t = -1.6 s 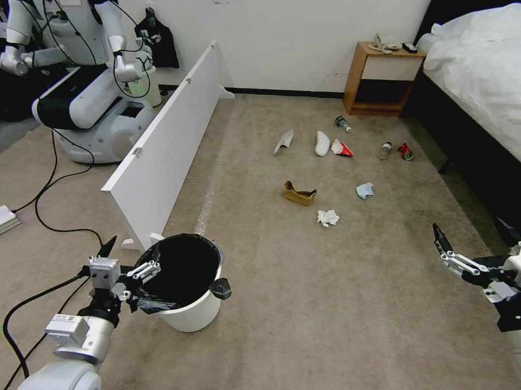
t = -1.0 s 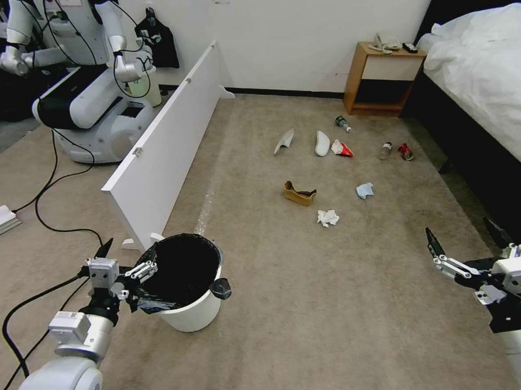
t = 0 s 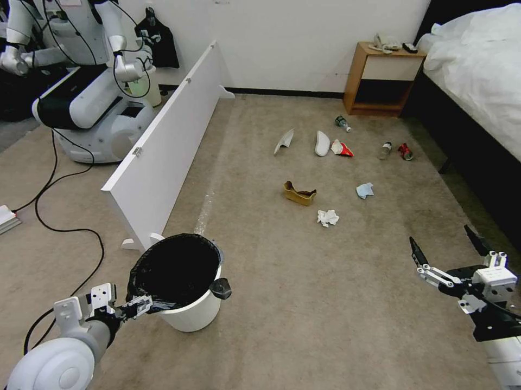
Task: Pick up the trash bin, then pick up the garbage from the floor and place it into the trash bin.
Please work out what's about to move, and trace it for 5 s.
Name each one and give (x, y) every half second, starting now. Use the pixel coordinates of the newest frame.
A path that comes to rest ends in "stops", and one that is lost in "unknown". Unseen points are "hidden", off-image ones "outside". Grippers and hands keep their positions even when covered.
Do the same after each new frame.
white trash bin with black liner: (181, 282) (181, 282) (181, 282) (181, 282) (182, 281) (184, 281) (186, 283) (189, 283) (194, 271) (208, 267) (215, 270)
robot's left gripper: (132, 294) (128, 299) (128, 292) (142, 283) (147, 271) (148, 275) (147, 283) (148, 287) (152, 267) (164, 258) (168, 258)
robot's right gripper: (452, 240) (442, 244) (437, 247) (440, 249) (443, 251) (441, 252) (439, 253) (438, 254) (449, 253) (468, 257) (476, 261)

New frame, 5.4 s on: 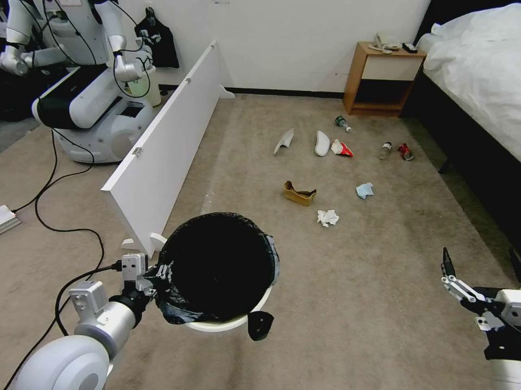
crumpled white tissue: (328, 218) (328, 218) (328, 218) (328, 218) (327, 218) (326, 218) (314, 218) (316, 218) (316, 218) (317, 227) (319, 239)
robot's right gripper: (480, 261) (473, 266) (471, 263) (472, 262) (467, 265) (464, 265) (462, 264) stops

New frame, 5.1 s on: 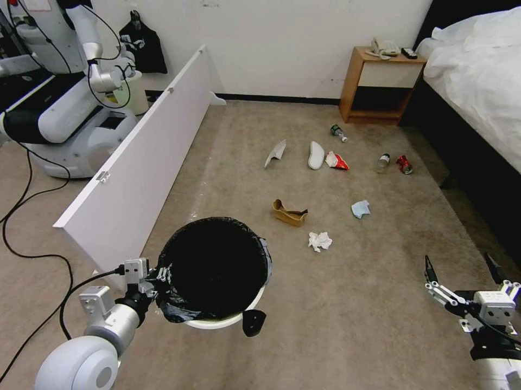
white trash bin with black liner: (213, 273) (212, 273) (212, 273) (212, 273) (212, 273) (212, 273) (207, 272) (195, 270) (189, 268) (187, 271) (185, 273)
crumpled white tissue: (320, 241) (323, 254) (323, 267) (318, 283) (308, 299) (304, 319) (308, 338) (309, 346) stops
robot's left gripper: (169, 262) (168, 263) (168, 263) (168, 263) (168, 263) (168, 264) (165, 262) (150, 258) (144, 261) (141, 258) (145, 267)
robot's right gripper: (459, 266) (459, 266) (459, 266) (458, 266) (458, 266) (456, 267) (453, 268) (438, 269) (406, 275) (389, 304) (397, 329)

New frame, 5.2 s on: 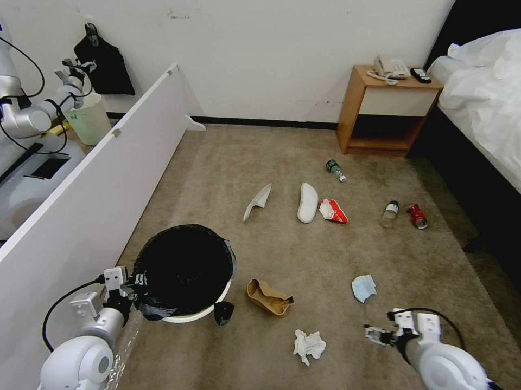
robot's right gripper: (382, 331) (350, 349) (335, 349) (310, 344) (314, 343) (315, 343) (308, 341) (305, 344) stops

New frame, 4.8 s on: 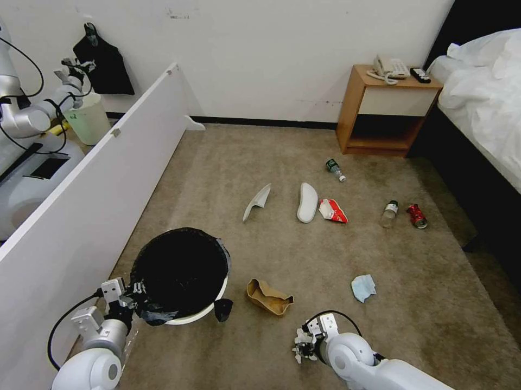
white trash bin with black liner: (181, 276) (181, 276) (183, 277) (188, 279) (193, 282) (202, 280) (204, 278) (199, 276) (192, 272) stops
crumpled white tissue: (306, 345) (308, 344) (316, 320) (321, 274) (325, 222) (293, 175) (233, 161) (179, 171) (169, 209) (178, 234) (185, 247)
robot's left gripper: (140, 278) (140, 278) (143, 277) (144, 277) (153, 276) (162, 268) (162, 266) (155, 265) stops
robot's right gripper: (306, 344) (304, 344) (310, 325) (339, 278) (345, 220) (303, 171) (229, 163) (171, 181) (175, 215) (180, 235) (190, 247)

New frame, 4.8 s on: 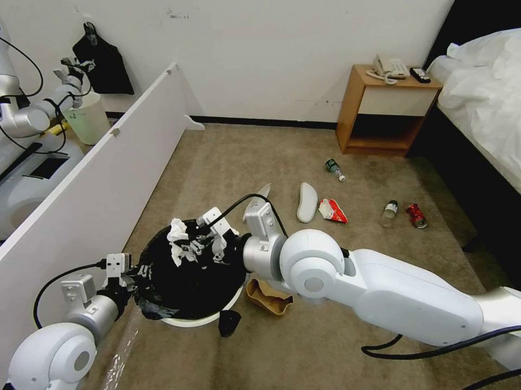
white trash bin with black liner: (191, 273) (195, 275) (195, 275) (194, 276) (190, 285) (190, 293) (191, 293) (182, 294) (179, 292) (181, 288) (179, 285)
crumpled white tissue: (181, 242) (190, 253) (184, 271) (179, 281) (187, 282) (208, 305) (209, 303) (198, 304) (193, 302) (196, 298) (195, 295)
robot's left gripper: (150, 261) (153, 263) (153, 263) (151, 264) (145, 275) (147, 281) (150, 279) (136, 285) (136, 284) (138, 281) (135, 279)
robot's right gripper: (184, 243) (194, 251) (199, 256) (197, 263) (205, 254) (216, 259) (219, 265) (240, 231) (265, 235) (263, 266) (263, 283)

